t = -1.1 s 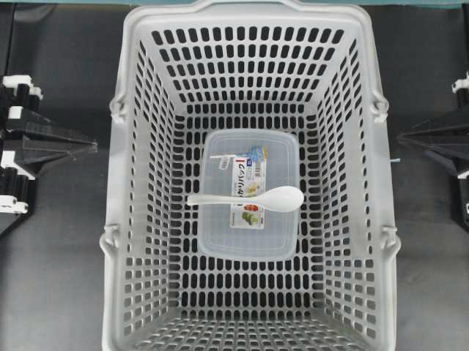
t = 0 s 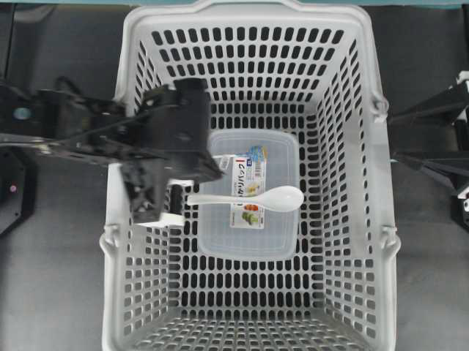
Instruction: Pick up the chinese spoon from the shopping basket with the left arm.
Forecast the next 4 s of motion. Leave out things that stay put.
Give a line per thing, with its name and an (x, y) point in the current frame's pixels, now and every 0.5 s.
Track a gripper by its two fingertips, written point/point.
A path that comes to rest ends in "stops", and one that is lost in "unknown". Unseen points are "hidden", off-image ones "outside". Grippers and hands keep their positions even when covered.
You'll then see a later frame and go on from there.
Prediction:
white chinese spoon: (248, 199) (248, 199) (248, 200) (248, 206) (248, 188) (254, 168) stops
robot's left gripper: (218, 172)/(218, 177) (241, 163)/(238, 217) (247, 181)/(243, 230) (243, 200)/(242, 213) (249, 184)/(249, 196) (257, 165)/(257, 180) stops

